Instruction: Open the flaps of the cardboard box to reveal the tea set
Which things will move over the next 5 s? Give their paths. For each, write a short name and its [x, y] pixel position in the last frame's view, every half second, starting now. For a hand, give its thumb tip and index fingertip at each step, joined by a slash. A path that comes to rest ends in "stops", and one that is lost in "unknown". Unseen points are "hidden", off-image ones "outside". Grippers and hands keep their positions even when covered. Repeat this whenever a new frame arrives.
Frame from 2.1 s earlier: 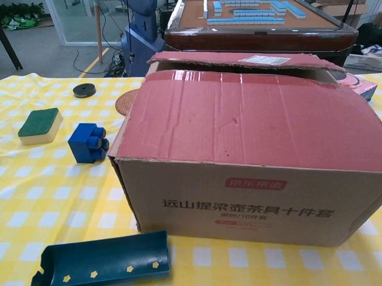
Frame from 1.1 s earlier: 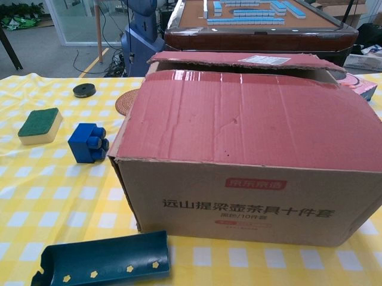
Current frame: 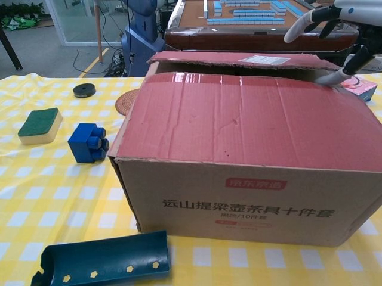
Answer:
cardboard box with red flaps: [248, 149] [248, 141] [248, 132] [248, 132] [248, 139] [248, 149] [248, 149] [248, 149] [248, 149] [248, 140] [246, 127]
right robot hand: [317, 81]/[287, 40] [312, 40]/[287, 18] [313, 2]/[292, 0] outside outside outside [354, 26]/[317, 36] [333, 42]/[301, 77] [343, 46]/[309, 79] [374, 15]/[325, 46] [381, 0]/[341, 26]

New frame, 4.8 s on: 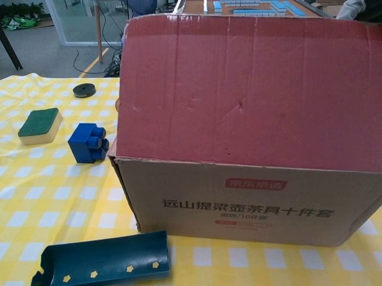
cardboard box with red flaps: [248, 130] [244, 122] [236, 120] [242, 154] [246, 174] stops
left robot hand: outside outside outside outside outside [29, 58]/[72, 50] [160, 89]/[198, 93] [225, 88]/[251, 97] [264, 83]/[274, 103] [259, 95]/[256, 115] [258, 95]/[245, 118]

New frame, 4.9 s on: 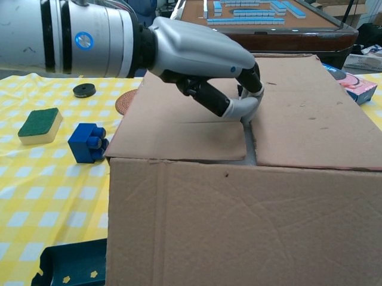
cardboard box with red flaps: [246, 174] [246, 174] [245, 170] [236, 163] [238, 168] [244, 174] stops
left robot hand: [257, 101]/[245, 122] [264, 72]/[245, 99] [197, 22]/[182, 30] outside [87, 3]/[100, 2] [56, 13]/[70, 7] [16, 26]/[29, 14] outside outside outside outside
right robot hand: outside outside outside outside outside outside [334, 49]/[305, 52] [271, 59]/[246, 82] [249, 59]/[227, 101] [254, 61]/[235, 104] [274, 20]/[248, 67]

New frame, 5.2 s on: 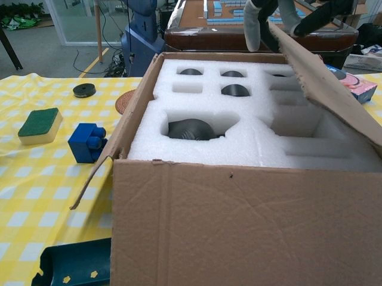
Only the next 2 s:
cardboard box with red flaps: [247, 173] [251, 162] [251, 162] [248, 172] [247, 174]

